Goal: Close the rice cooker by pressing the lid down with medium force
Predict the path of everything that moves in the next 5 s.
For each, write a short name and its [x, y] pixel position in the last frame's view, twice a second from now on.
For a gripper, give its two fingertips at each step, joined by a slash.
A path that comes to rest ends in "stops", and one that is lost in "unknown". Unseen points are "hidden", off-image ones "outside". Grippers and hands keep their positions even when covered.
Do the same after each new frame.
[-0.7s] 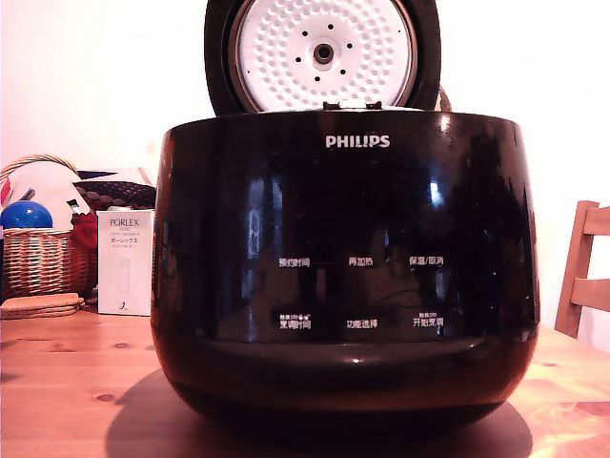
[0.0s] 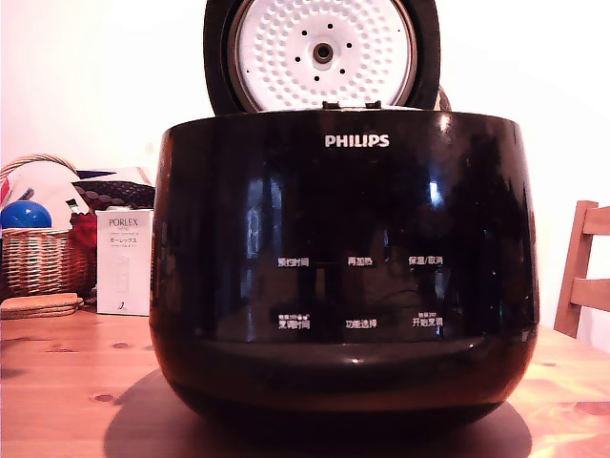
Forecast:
black rice cooker lid: [323, 51] [321, 50] [322, 48] [329, 45] [333, 46] [335, 47] [340, 52] [347, 59] [350, 73] stops
black robot gripper: outside outside [283, 31]/[262, 40] [291, 29]/[268, 38] outside outside outside [285, 39]/[258, 48] [295, 62]/[266, 69] [299, 63]/[268, 70] [297, 66]/[266, 74]

